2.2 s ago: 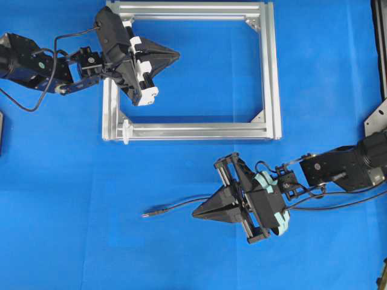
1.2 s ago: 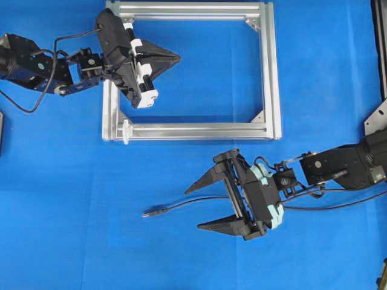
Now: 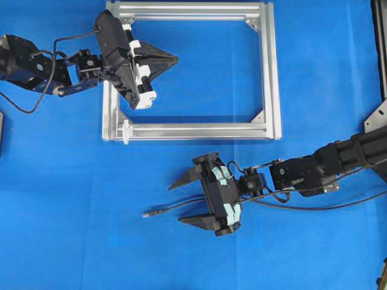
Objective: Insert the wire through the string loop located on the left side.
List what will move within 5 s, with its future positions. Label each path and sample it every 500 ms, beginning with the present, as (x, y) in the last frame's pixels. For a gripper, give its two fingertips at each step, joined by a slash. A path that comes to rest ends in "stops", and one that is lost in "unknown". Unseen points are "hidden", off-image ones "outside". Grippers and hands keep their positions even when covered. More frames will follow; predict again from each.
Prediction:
black wire with plug: (264, 204) (264, 203) (265, 203) (267, 199) (267, 199) (267, 199) (267, 199) (267, 193) (268, 161) (269, 154) (261, 157)
robot's right gripper: (179, 224)/(171, 190) (174, 208)/(174, 207) (179, 206)/(178, 205) (185, 203)/(185, 202) (186, 203)/(185, 202) (186, 203)/(186, 202) (185, 203)/(185, 202) (187, 197)/(187, 196) (196, 142)/(196, 141) (196, 134)/(196, 133) (171, 131)/(171, 130)

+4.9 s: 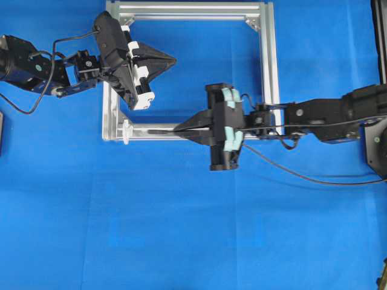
black wire with plug: (261, 156) (260, 157) (258, 158) (258, 158) (258, 158) (255, 159) (250, 161) (241, 161) stops
robot's left gripper: (175, 60)/(176, 62) (174, 60)/(175, 63) (174, 60)/(175, 63) (174, 60)/(175, 63) (174, 60)/(175, 63) (174, 60)/(175, 63) (174, 60)/(175, 63) (174, 61)/(174, 63) (168, 62)/(169, 64) (122, 57)/(123, 59) (112, 60)/(113, 63)
robot's right gripper: (175, 132)/(175, 131) (168, 130)/(168, 129) (169, 131)/(169, 130) (169, 131)/(169, 130) (168, 131)/(168, 130) (167, 130)/(167, 130) (150, 131)/(150, 130) (132, 130)/(132, 129) stops

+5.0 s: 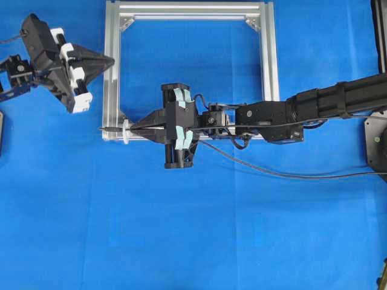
black wire with plug: (239, 161) (239, 161) (239, 161) (239, 161) (239, 161) (239, 161) (239, 161) (239, 161) (239, 161) (239, 161) (229, 164)
robot's left gripper: (112, 61)/(113, 63) (111, 118)/(111, 120) (109, 125)/(109, 129) (109, 108)/(108, 148) (114, 115)/(114, 152) (115, 115)/(114, 152) (115, 115)/(114, 152) (117, 130)/(117, 136) (117, 129)/(117, 135) (116, 128)/(116, 134) (94, 129)/(94, 134)
robot's right gripper: (132, 130)/(132, 129) (132, 130)/(132, 130) (132, 130)/(132, 129) (132, 130)/(132, 129) (132, 130)/(132, 129) (132, 130)/(132, 129) (131, 130)/(131, 129) (132, 130)/(132, 129) (132, 130)/(132, 129) (131, 149)/(134, 109) (131, 149)/(134, 109)

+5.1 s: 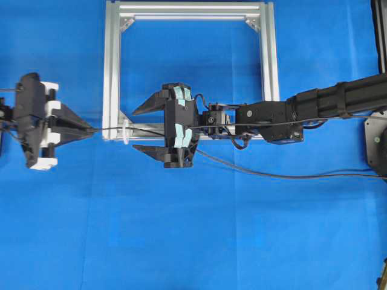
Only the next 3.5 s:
black wire with plug: (227, 165) (211, 171) (200, 168) (201, 168) (203, 168) (207, 164) stops
robot's left gripper: (89, 128)/(89, 134) (59, 123)/(59, 130) (38, 121)/(37, 127) (39, 123)/(38, 130) (44, 106)/(37, 150) (43, 104)/(36, 147) (39, 96)/(32, 141) (33, 91)/(26, 138)
robot's right gripper: (131, 149)/(134, 109) (131, 149)/(134, 109) (131, 149)/(134, 109) (131, 149)/(134, 109) (131, 149)/(134, 109) (127, 145)/(130, 102) (125, 134)/(129, 87) (126, 131)/(130, 82)

